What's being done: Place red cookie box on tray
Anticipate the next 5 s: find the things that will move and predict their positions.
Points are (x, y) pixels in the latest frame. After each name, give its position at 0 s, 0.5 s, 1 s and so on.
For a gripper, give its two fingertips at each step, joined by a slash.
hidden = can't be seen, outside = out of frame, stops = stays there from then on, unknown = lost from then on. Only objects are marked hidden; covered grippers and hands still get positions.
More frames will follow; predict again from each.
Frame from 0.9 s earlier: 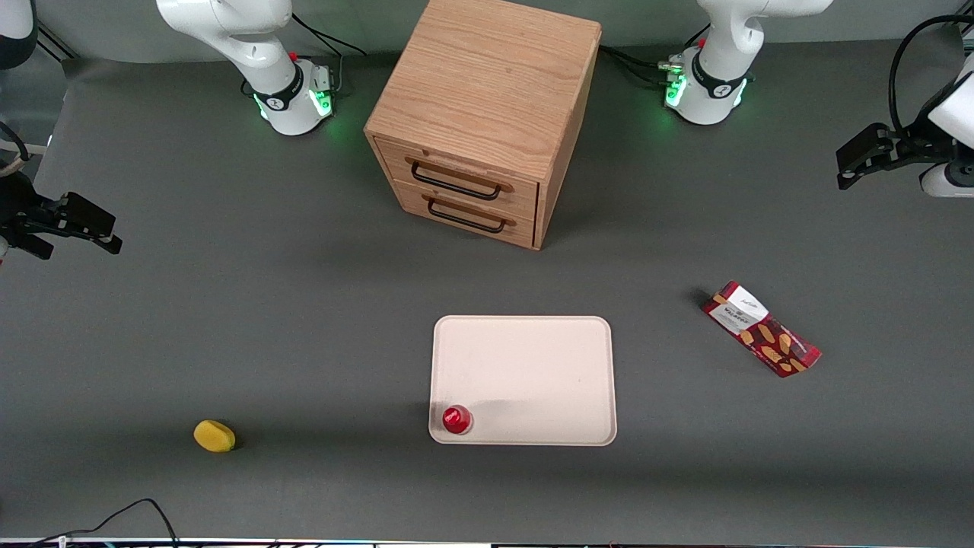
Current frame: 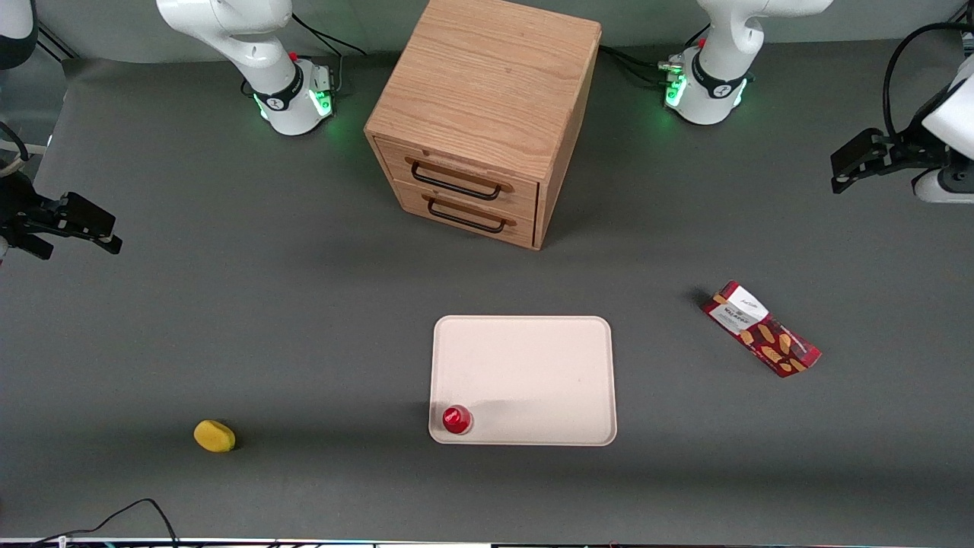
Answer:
red cookie box: (762, 329) (762, 329) (762, 329) (762, 329) (762, 329) (762, 329) (762, 329) (764, 326) (789, 303) (788, 289) (739, 286)
gripper: (836, 188)/(911, 189) (820, 230)/(886, 229) (801, 282)/(856, 275) (805, 324)/(851, 312) (784, 333)/(826, 319) (770, 341)/(809, 327) (763, 336)/(790, 326) (768, 333)/(771, 332) (782, 323)/(784, 322) (832, 280)/(834, 280) (848, 257)/(851, 256)

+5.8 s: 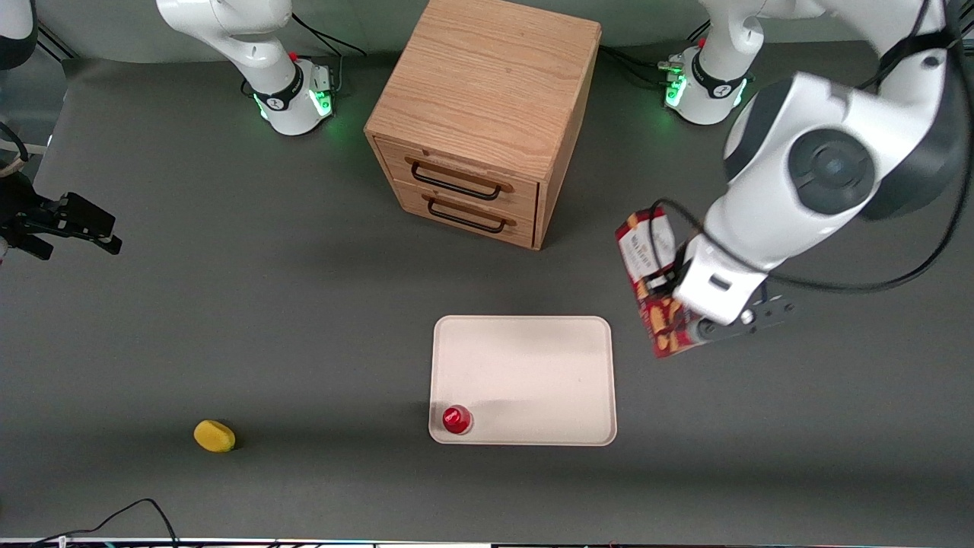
red cookie box: (659, 283) (604, 324) (581, 342) (580, 346) (583, 355) (587, 361) stops
gripper: (663, 295)/(665, 295) (607, 339)/(609, 338) (583, 352)/(585, 351) (583, 355)/(585, 355) (588, 364)/(590, 363) (592, 371)/(595, 370) (579, 377)/(611, 368) (589, 375)/(633, 362) (652, 343)/(705, 334) (737, 289)/(801, 283) (848, 222)/(923, 217)

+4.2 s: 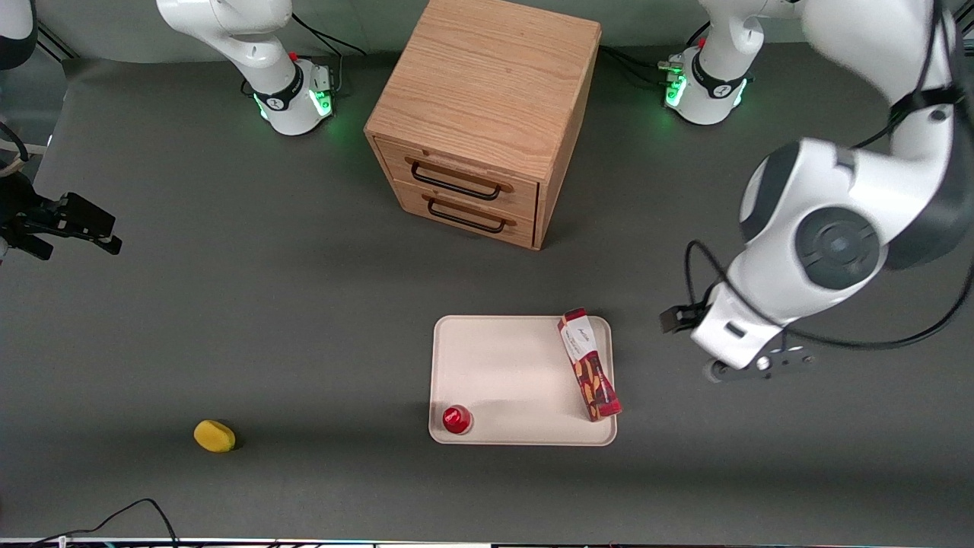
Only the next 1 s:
gripper: (677, 326)/(733, 318) (787, 261)/(855, 256) (864, 212)/(941, 207)

